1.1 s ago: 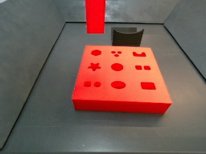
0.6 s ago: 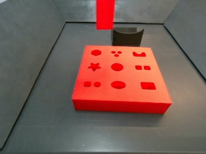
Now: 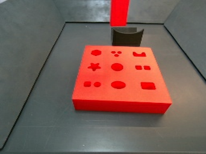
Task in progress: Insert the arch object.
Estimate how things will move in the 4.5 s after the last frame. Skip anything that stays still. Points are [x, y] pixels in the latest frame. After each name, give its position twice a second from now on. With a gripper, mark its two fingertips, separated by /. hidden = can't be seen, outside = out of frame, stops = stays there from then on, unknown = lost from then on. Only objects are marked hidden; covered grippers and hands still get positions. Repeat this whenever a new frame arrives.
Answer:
red arch peg: [120, 6] [134, 10] [143, 12] [149, 15] [151, 16] [150, 19] [150, 25] [148, 28] [145, 31] [142, 36]
robot gripper: outside outside outside outside outside outside [145, 12]/[163, 13] [142, 15]/[161, 16] [140, 19]/[158, 20] [137, 24]/[154, 24]

